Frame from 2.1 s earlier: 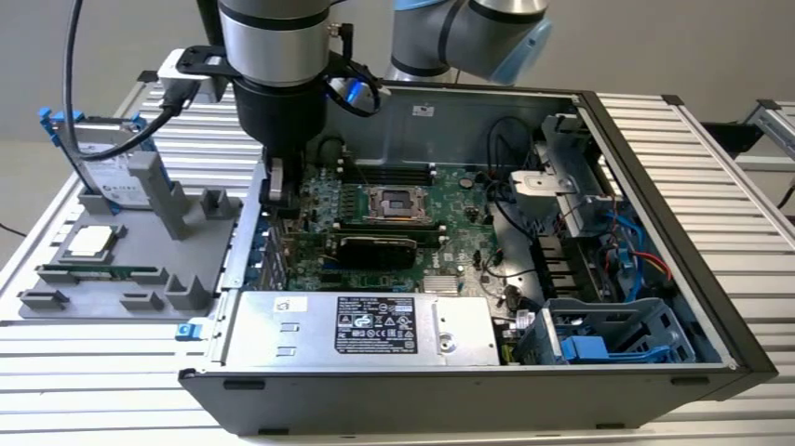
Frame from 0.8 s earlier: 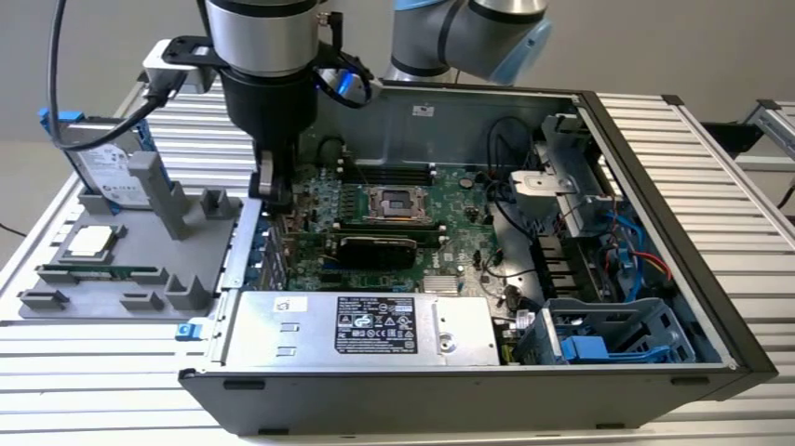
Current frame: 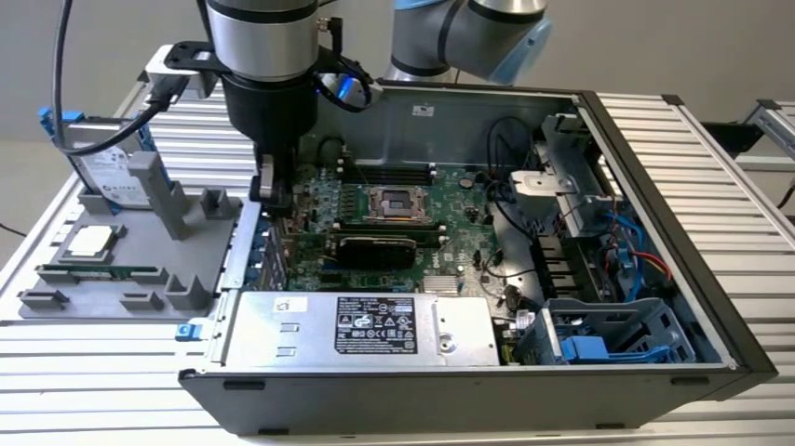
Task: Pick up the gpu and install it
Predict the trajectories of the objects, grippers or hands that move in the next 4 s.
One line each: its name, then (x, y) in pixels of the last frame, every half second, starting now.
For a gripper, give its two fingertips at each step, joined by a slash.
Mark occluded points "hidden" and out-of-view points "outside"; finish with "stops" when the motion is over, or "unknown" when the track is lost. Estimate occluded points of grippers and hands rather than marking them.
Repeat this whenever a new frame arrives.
gripper: (284, 216)/(284, 216) (286, 215)/(286, 215) (291, 212)/(291, 212) (303, 212)/(303, 212) (320, 212)/(320, 212) (338, 212)/(338, 212) (356, 212)/(356, 212) (372, 212)/(372, 212) (384, 212)/(384, 212)

